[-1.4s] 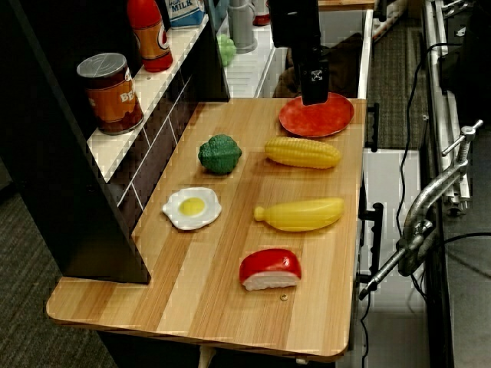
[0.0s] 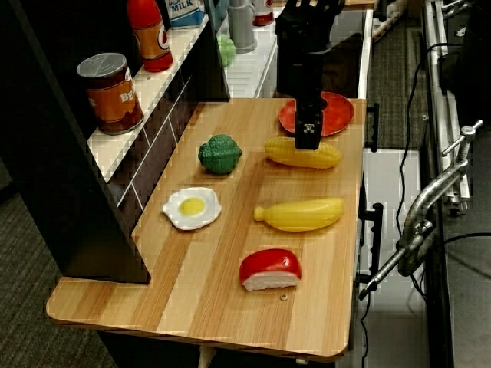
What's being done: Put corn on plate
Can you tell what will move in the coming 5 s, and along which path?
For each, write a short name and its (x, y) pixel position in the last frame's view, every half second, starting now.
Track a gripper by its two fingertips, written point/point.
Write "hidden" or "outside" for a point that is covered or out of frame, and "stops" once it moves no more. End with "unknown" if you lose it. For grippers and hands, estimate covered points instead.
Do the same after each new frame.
yellow corn cob: (302, 153) (302, 153) (302, 153) (302, 156) (302, 161) (305, 151) (322, 81) (351, 67) (355, 81) (339, 89) (322, 97)
black robot gripper: (307, 148)/(308, 113) (305, 148)/(306, 114) (303, 147)/(305, 115) (302, 158)/(304, 126) (301, 176)/(304, 145) (305, 175)/(308, 146) (325, 102)/(323, 77) (353, 89)/(350, 64) (359, 102)/(355, 77) (343, 110)/(340, 85) (327, 118)/(325, 93)

